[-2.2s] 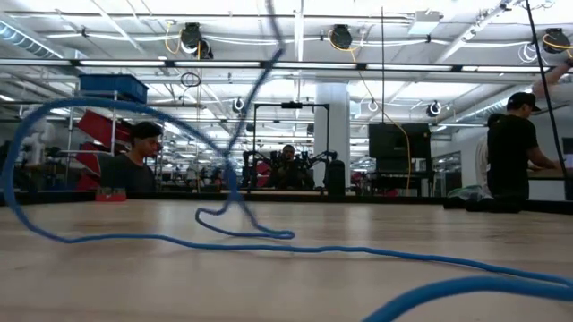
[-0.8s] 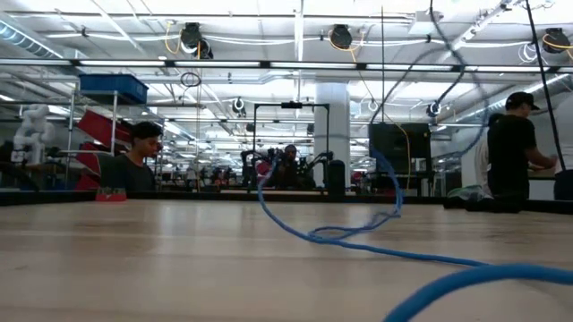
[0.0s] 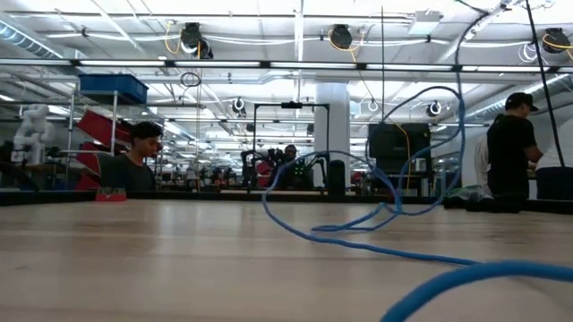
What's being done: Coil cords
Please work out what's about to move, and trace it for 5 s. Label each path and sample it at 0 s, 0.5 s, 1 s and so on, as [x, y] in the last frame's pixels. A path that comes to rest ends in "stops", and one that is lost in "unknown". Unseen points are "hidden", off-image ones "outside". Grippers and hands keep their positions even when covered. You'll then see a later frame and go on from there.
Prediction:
blue cord: [413, 206] [381, 218] [381, 213] [381, 209] [381, 204] [379, 204] [381, 209] [369, 206] [367, 208] [365, 214] [350, 214]

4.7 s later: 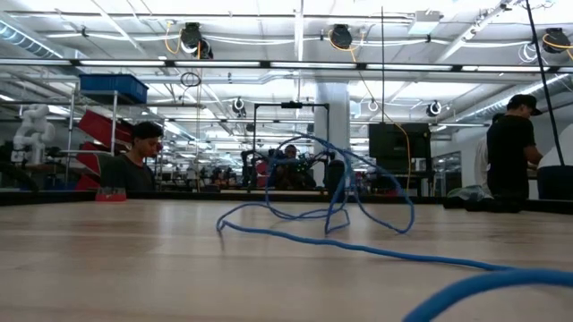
blue cord: [364, 217] [341, 212] [323, 208] [321, 208] [325, 208] [315, 205] [293, 199] [295, 200] [298, 202] [293, 201] [289, 199]

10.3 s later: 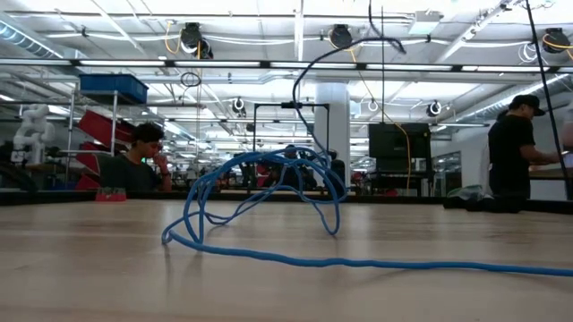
blue cord: [298, 194] [304, 192] [281, 192] [282, 192] [282, 192] [283, 192] [286, 191] [284, 191] [294, 179] [298, 190] [278, 190]

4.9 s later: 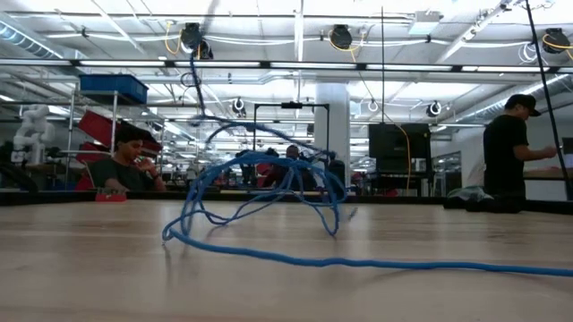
blue cord: [278, 191] [275, 188] [273, 186] [273, 186] [277, 185] [289, 184] [294, 189] [289, 196] [276, 198] stops

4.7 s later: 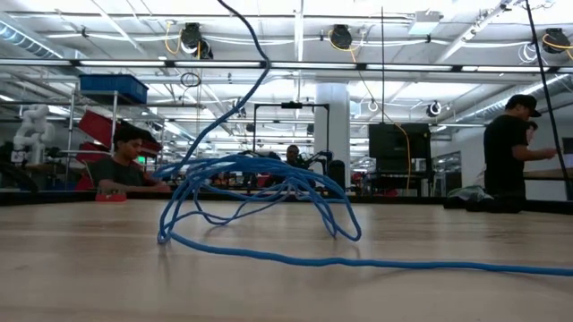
blue cord: [273, 194] [273, 195] [273, 195] [275, 193] [283, 190] [292, 188] [287, 193] [284, 198] [280, 199] [277, 197] [276, 196]

